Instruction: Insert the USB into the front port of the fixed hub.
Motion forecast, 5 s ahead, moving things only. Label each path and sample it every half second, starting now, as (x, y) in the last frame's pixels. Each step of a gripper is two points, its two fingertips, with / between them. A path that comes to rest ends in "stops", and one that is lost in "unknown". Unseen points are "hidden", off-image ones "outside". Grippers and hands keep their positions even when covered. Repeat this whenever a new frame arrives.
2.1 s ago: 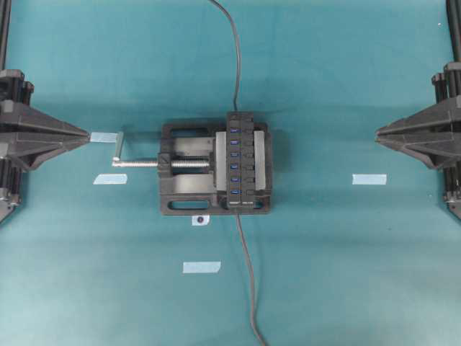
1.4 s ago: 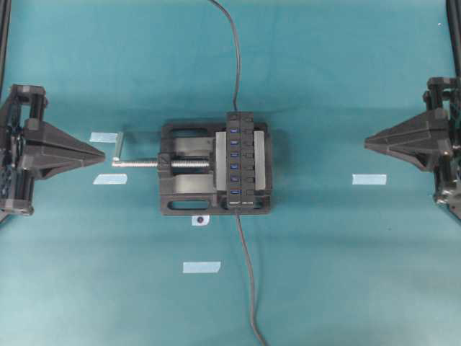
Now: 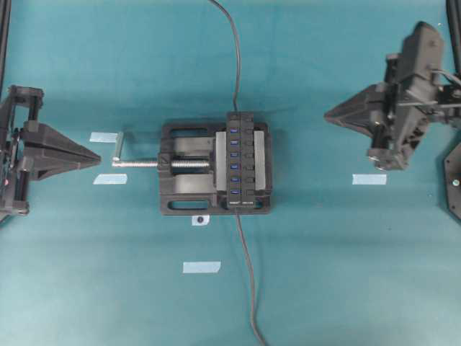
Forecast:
left gripper: (101, 158)/(101, 161) (101, 158)/(101, 161) (101, 158)/(101, 161) (101, 158)/(101, 161) (101, 158)/(101, 161) (100, 158)/(100, 161) (94, 156)/(94, 159) stops
right gripper: (324, 115)/(324, 118) (300, 109)/(300, 112) (276, 111)/(276, 114) (257, 113)/(257, 116) (246, 112)/(246, 115) (244, 109)/(244, 117) (242, 94)/(239, 130) (236, 98)/(230, 129) (233, 104)/(228, 126) (230, 112)/(228, 121) (229, 115)/(228, 120)

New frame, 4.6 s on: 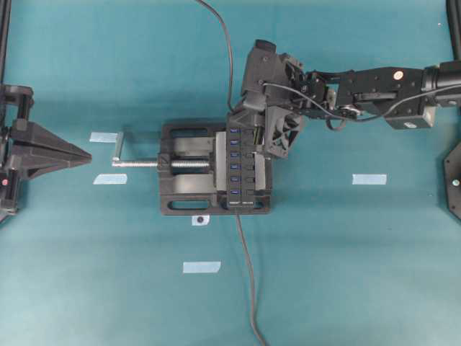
black USB plug with cable: (234, 115) (234, 116) (235, 118) (242, 124) (247, 137) (247, 154) (243, 164) (238, 172) (234, 179) (233, 183) (233, 186)
right gripper: (229, 115)/(228, 120) (229, 115)/(228, 120) (229, 119)/(228, 124) (237, 125)/(236, 129) (241, 137)/(240, 142) (241, 154)/(240, 159) (238, 165)/(237, 169) (233, 173)/(233, 177) (229, 180)/(228, 184) (228, 184)/(228, 188) (229, 186)/(228, 190)

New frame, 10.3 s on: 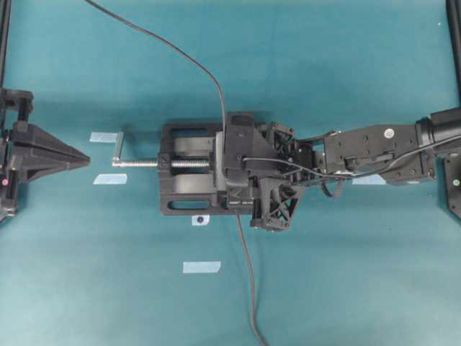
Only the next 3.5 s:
right gripper: (230, 188)/(230, 194) (230, 188)/(230, 194) (230, 184)/(231, 199) (230, 184)/(233, 210) (232, 181)/(234, 207) (233, 178)/(234, 203) (242, 170)/(241, 196) (252, 168)/(249, 193)

